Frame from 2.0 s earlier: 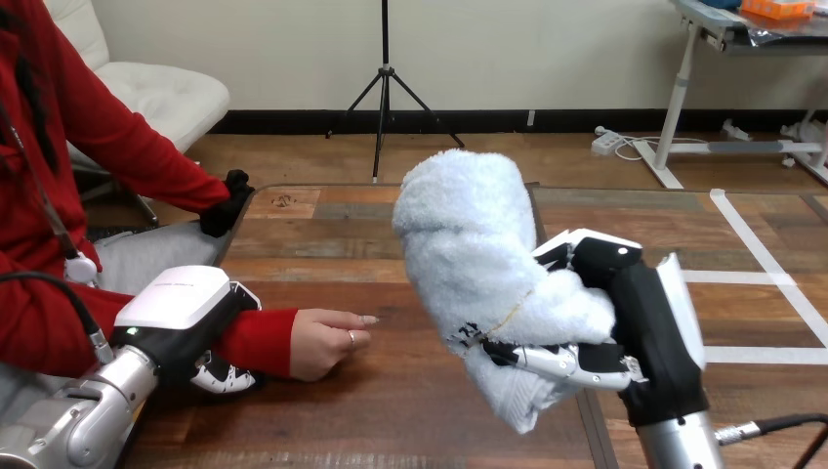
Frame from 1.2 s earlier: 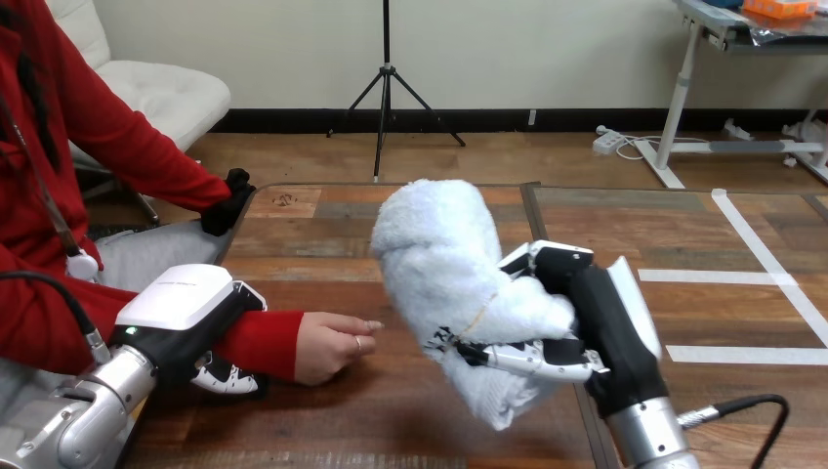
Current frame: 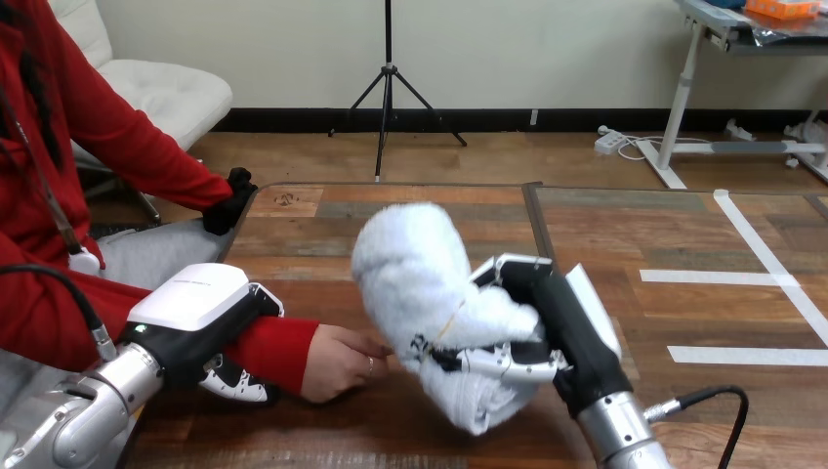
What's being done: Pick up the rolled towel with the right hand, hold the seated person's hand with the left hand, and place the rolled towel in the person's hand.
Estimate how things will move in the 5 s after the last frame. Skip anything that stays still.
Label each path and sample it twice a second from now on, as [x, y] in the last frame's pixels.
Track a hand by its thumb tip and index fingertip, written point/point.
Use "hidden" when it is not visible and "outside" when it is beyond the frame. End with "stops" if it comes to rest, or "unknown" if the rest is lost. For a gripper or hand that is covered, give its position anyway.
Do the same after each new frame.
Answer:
rolled white towel: [439, 316] [441, 354] [444, 359] [439, 353] [437, 350] [435, 348] [428, 351] [416, 358] [407, 372] [414, 388] [422, 403]
left robot hand: [274, 395]/[282, 333] [277, 398]/[286, 334] [281, 398]/[288, 333] [280, 394]/[287, 329] [281, 392]/[290, 326] [290, 382]/[300, 314] [306, 372]/[316, 300] [324, 367]/[333, 289] [333, 369]/[341, 290] [337, 380]/[344, 296] [334, 389]/[342, 306]
right robot hand: [428, 355]/[457, 291] [431, 387]/[457, 329] [430, 386]/[455, 333] [425, 379]/[452, 326] [421, 375]/[448, 322] [415, 372]/[443, 320] [406, 377]/[435, 318] [394, 387]/[425, 318] [385, 402]/[417, 328] [396, 424]/[429, 347] [406, 446]/[439, 367]
person's bare hand: [392, 349]/[387, 368] [387, 356]/[387, 378] [386, 359]/[387, 380] [383, 360]/[388, 382] [387, 373]/[401, 394] [398, 355]/[418, 371] [414, 328]/[434, 342] [433, 313]/[453, 326] [438, 313]/[460, 326] [442, 318]/[466, 335] [440, 324]/[465, 349]

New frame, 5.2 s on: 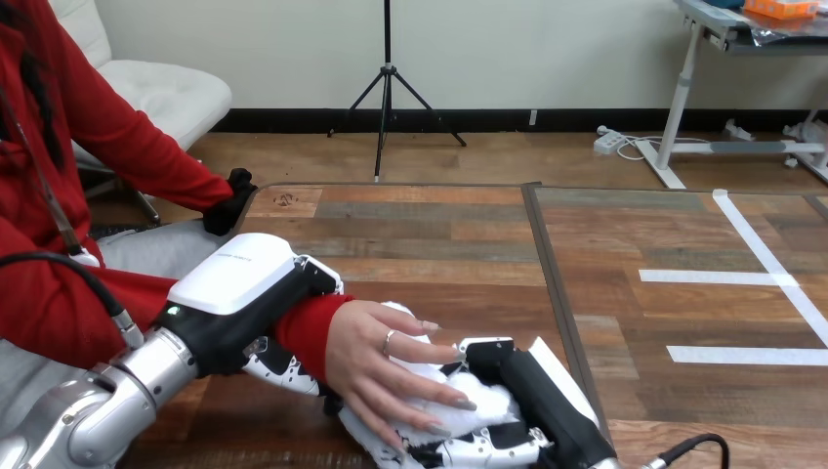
rolled white towel: [426, 408] [433, 416] [436, 414] [437, 408] [437, 403] [437, 402] [437, 404] [436, 406] [437, 411] [440, 409] [446, 404]
left robot hand: [333, 393]/[340, 310] [327, 395]/[335, 313] [325, 395]/[333, 314] [323, 395]/[333, 313] [324, 395]/[334, 312] [325, 395]/[336, 311] [325, 396]/[339, 310] [326, 396]/[342, 310] [331, 403]/[350, 301] [329, 404]/[351, 257] [331, 398]/[349, 228]
right robot hand: [410, 455]/[442, 374] [420, 467]/[448, 382] [427, 467]/[452, 384] [433, 467]/[454, 381] [439, 467]/[454, 377] [441, 467]/[455, 376] [441, 467]/[455, 376] [441, 467]/[454, 376] [449, 467]/[449, 377] [455, 459]/[440, 371] [453, 443]/[431, 355]
person's bare hand: [439, 326]/[464, 355] [433, 325]/[459, 360] [432, 318]/[458, 364] [427, 297]/[456, 357] [425, 280]/[456, 349] [425, 284]/[459, 349] [424, 300]/[457, 351] [422, 317]/[456, 352] [407, 322]/[447, 346] [397, 318]/[432, 338] [392, 303]/[418, 324]

